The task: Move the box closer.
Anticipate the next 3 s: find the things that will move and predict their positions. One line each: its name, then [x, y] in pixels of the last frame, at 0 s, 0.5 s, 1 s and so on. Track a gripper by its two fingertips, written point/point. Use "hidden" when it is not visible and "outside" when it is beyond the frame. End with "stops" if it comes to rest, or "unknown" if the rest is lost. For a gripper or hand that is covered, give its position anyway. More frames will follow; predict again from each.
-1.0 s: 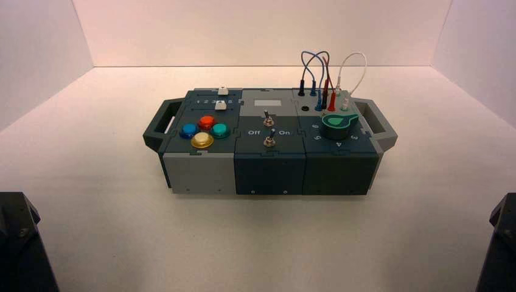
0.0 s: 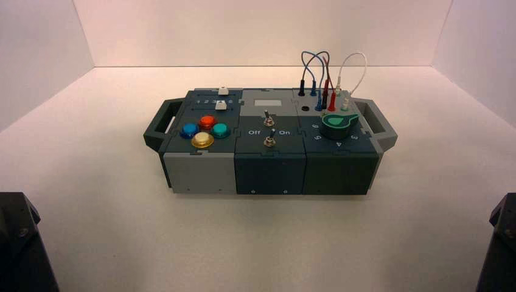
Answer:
control box with buttons, switches and wires: [271, 139] [271, 139] [271, 139] [272, 142] [272, 158] [272, 167] [272, 174]
robot's left gripper: outside [202, 26]/[202, 26] [229, 73]/[229, 73] [230, 98]/[230, 98] [220, 109]/[220, 109] [215, 118]/[215, 118] [208, 53]/[208, 53]
robot's right gripper: outside [310, 25]/[310, 25] [303, 77]/[303, 77] [311, 99]/[311, 99] [304, 109]/[304, 109] [305, 114]/[305, 114] [303, 48]/[304, 48]

